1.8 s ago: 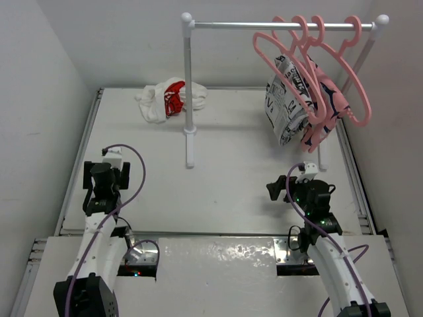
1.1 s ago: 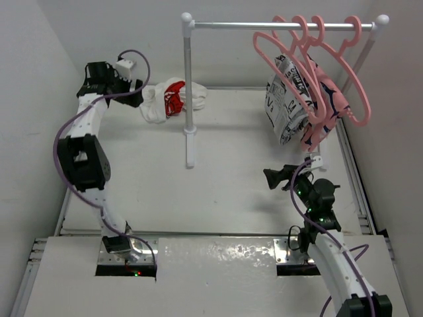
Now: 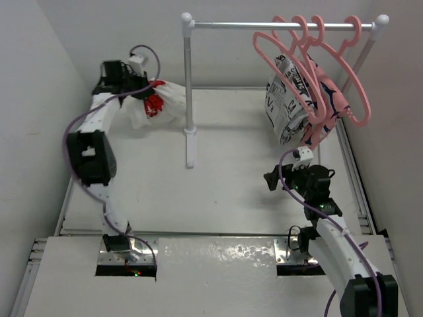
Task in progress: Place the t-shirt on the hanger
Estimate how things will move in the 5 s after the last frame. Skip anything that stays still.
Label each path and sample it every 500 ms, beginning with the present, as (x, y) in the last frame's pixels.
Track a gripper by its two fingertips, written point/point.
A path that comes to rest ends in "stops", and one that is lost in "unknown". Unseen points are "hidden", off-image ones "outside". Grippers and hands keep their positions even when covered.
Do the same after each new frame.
white t-shirt with red print: (156, 104) (190, 142) (211, 169) (209, 181) (209, 185) (211, 180) (211, 172) (232, 150) (242, 151) (241, 174) (241, 179)
robot's left gripper: (153, 90)/(154, 91) (174, 127)/(175, 129) (182, 138)/(194, 156) (217, 148)/(221, 171) (234, 178)/(233, 188) (235, 150)/(236, 150) (231, 133)/(232, 134) (229, 98)/(229, 99) (200, 159)/(210, 161) (211, 139)/(219, 151) (216, 156)/(218, 159)
robot's right gripper: (264, 174)/(284, 169) (264, 166)/(284, 160) (269, 170)/(290, 167) (263, 180)/(283, 181) (265, 188)/(284, 192) (245, 194)/(261, 196) (225, 186)/(232, 187) (241, 147)/(242, 147) (254, 180)/(265, 176) (243, 176)/(254, 173) (231, 176)/(236, 176)

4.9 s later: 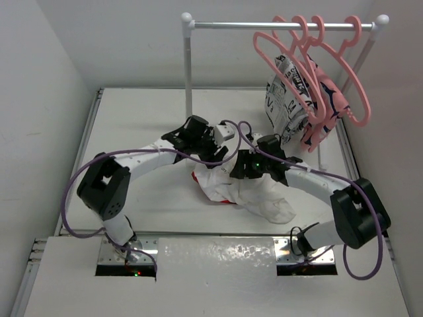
white t-shirt with red print: (241, 185) (242, 165) (240, 150) (232, 163) (226, 174) stops
pink plastic hanger: (292, 71) (292, 71) (292, 71) (292, 71) (292, 71) (292, 71) (292, 71) (292, 71) (292, 71) (288, 67) (281, 70)
robot's left gripper: (216, 151)/(222, 163) (215, 150)/(216, 151) (203, 103)/(204, 104) (215, 136)/(215, 136) (209, 139)/(210, 140) (205, 148)/(206, 149) (206, 149)/(207, 149) (206, 149)/(207, 150) (205, 148)/(206, 149) (205, 148)/(206, 148) (206, 141)/(207, 142)
robot's right gripper: (230, 175)/(240, 174) (239, 175)/(240, 175) (255, 118)/(255, 117) (245, 146)/(256, 140) (278, 87)/(297, 77) (291, 73)/(304, 69) (292, 74)/(306, 69) (295, 73)/(309, 67) (291, 80)/(299, 76) (291, 78)/(292, 77) (286, 82)/(287, 82)

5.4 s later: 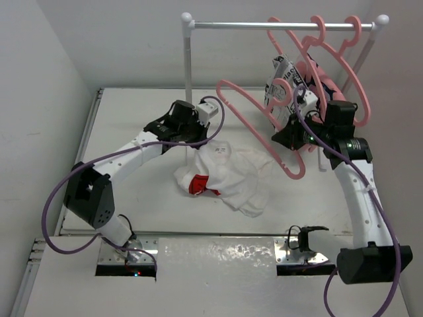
white t-shirt with red print: (226, 175) (225, 173) (224, 173) (221, 174) (221, 168) (218, 168) (218, 168) (218, 167) (222, 155) (225, 139) (222, 147)
pink plastic hanger: (266, 124) (263, 158) (257, 169) (254, 170) (250, 162) (248, 168) (248, 168) (248, 167) (251, 157) (255, 137) (253, 147)
robot's left gripper: (206, 141)/(206, 141) (203, 133)/(204, 134) (205, 131)/(206, 132) (214, 139)/(214, 140) (232, 146)/(232, 147) (230, 144)/(233, 161) (203, 154)/(211, 168) (213, 166)/(214, 166) (217, 171)/(217, 172) (224, 173)/(224, 178) (229, 118)/(229, 148)
robot's right gripper: (273, 137)/(274, 136) (269, 172)/(270, 171) (265, 178)/(266, 178) (259, 179)/(259, 179) (254, 169)/(254, 169) (250, 175)/(250, 175) (250, 174)/(250, 174) (249, 175)/(250, 174) (253, 165)/(254, 164) (257, 151)/(258, 150) (256, 156)/(256, 156)

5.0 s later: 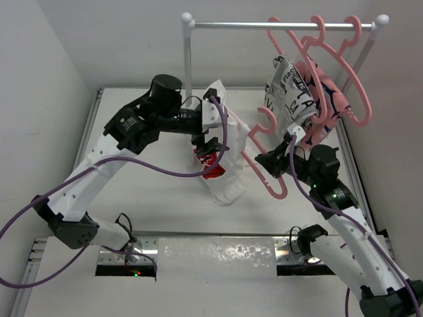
white t-shirt with red print: (222, 147) (219, 152) (217, 153) (213, 160) (213, 161) (213, 162) (210, 164) (200, 172) (198, 172) (196, 174) (192, 175)
pink plastic hanger: (253, 147) (252, 152) (251, 156) (246, 163) (245, 163) (243, 163) (238, 161) (217, 141) (211, 141) (207, 143) (204, 144)
robot's left gripper: (229, 117)/(229, 147) (220, 100)/(222, 128) (190, 76)/(196, 98) (191, 100)/(196, 120) (223, 131)/(219, 157) (221, 143)/(220, 153) (218, 150)/(217, 159) (198, 144)/(201, 152) (192, 147)/(198, 153) (190, 150)/(195, 156) (189, 152)/(195, 157)
robot's right gripper: (256, 156)/(256, 156) (255, 162)/(255, 161) (253, 166)/(253, 165) (250, 173)/(250, 172) (248, 173)/(249, 173) (246, 173)/(246, 172) (244, 170)/(244, 169) (247, 135)/(266, 123) (250, 146)/(256, 145) (214, 172)/(226, 170) (197, 179)/(209, 177)

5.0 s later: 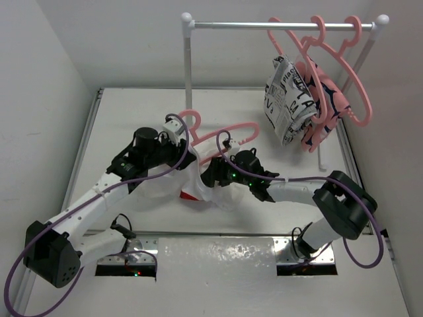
white t-shirt with red print: (192, 175) (190, 176) (190, 180) (188, 180) (187, 179) (186, 181) (184, 185) (184, 187) (183, 187) (184, 186) (186, 185)
pink plastic hanger: (204, 144) (202, 144) (204, 153) (206, 159) (204, 160) (202, 163) (194, 175) (194, 176) (196, 174) (202, 172) (211, 170)
robot's left gripper: (189, 152)/(195, 157) (184, 147)/(190, 150) (185, 156)/(190, 162) (184, 162)/(186, 171) (181, 164)/(182, 174) (182, 167)/(184, 176) (179, 173)/(181, 181) (181, 170)/(183, 178) (181, 167)/(184, 175) (187, 164)/(189, 172) (194, 162)/(194, 171)
robot's right gripper: (197, 179)/(209, 177) (205, 180)/(205, 180) (237, 162)/(237, 162) (243, 163)/(243, 163) (245, 162)/(245, 162) (244, 164)/(244, 164) (250, 171)/(264, 160) (213, 179)/(217, 163) (204, 178)/(205, 176) (208, 182)/(208, 181) (215, 180)/(215, 179)

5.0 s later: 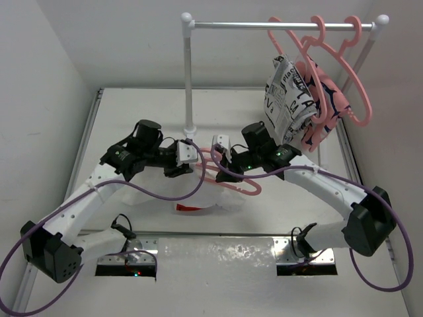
pink plastic hanger: (211, 170) (213, 168) (211, 166) (210, 167) (210, 167) (213, 168) (210, 163) (197, 154) (194, 152) stops
robot's left gripper: (194, 162)/(194, 171) (199, 162)/(199, 171) (200, 157)/(202, 166) (196, 146)/(199, 174) (190, 148)/(189, 165) (193, 161)/(193, 164) (193, 165)/(193, 167) (181, 159)/(182, 161) (182, 159)/(183, 160) (182, 158)/(183, 159) (180, 165)/(181, 167)
robot's right gripper: (215, 180)/(215, 179) (216, 174)/(217, 173) (215, 171)/(215, 170) (213, 171)/(214, 170) (214, 171)/(214, 170) (217, 173)/(217, 172) (215, 171)/(217, 161) (238, 136)/(255, 132) (208, 172)/(221, 171) (201, 174)/(214, 173) (234, 162)/(234, 162)

